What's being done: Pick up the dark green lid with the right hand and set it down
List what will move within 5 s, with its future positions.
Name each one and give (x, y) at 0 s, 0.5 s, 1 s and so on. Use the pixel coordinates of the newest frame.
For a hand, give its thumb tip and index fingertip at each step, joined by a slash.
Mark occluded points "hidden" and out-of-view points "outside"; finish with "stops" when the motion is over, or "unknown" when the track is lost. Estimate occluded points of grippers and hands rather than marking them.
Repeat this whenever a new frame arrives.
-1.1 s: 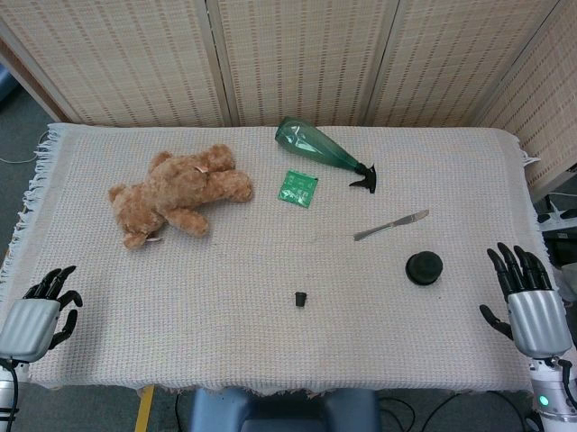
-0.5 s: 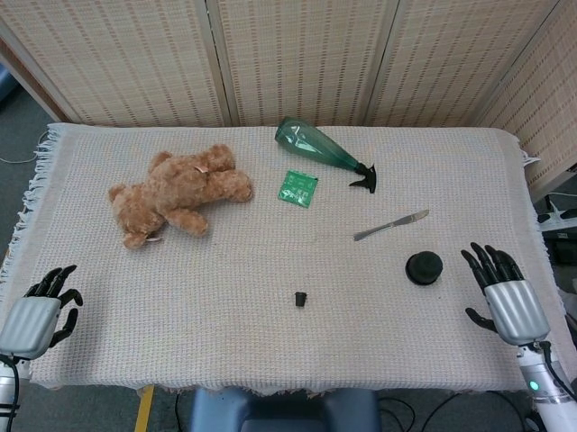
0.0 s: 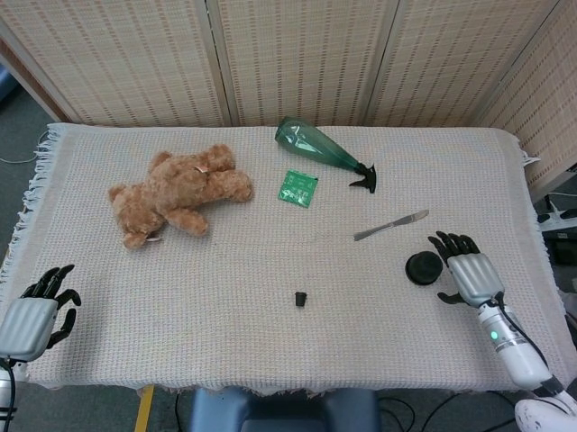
dark green round lid: (426, 267) (426, 267) (426, 267) (428, 268) (433, 261) (437, 256) (445, 257) (456, 261) (424, 264) (415, 264) (406, 266)
black round dice cup base: (423, 269) (423, 269) (423, 269) (425, 269) (430, 262) (433, 257) (441, 257) (453, 262) (420, 265) (413, 266) (404, 268)
right robot hand: (439, 294)/(429, 238) (428, 290)/(420, 237) (423, 291)/(416, 240) (430, 287)/(424, 246) (435, 280)/(432, 242) (436, 276)/(440, 236) (442, 278)/(453, 237) (455, 281)/(459, 240) (423, 286)/(425, 243) (417, 283)/(413, 244) (409, 285)/(405, 245)

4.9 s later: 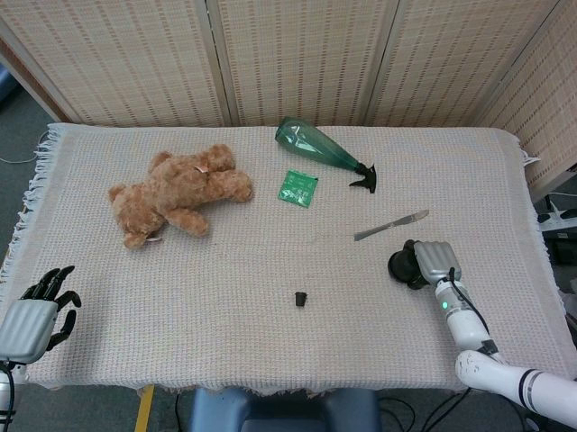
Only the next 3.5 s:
dark green round lid: (407, 266) (406, 268) (406, 268) (406, 268) (406, 267) (423, 283) (443, 309) (444, 311)
right robot hand: (409, 284)/(406, 246) (409, 287)/(401, 240) (411, 285)/(401, 233) (409, 285)/(399, 241) (407, 283)/(400, 246) (419, 299)/(415, 262) (443, 323)/(432, 278) (448, 327)/(432, 267)

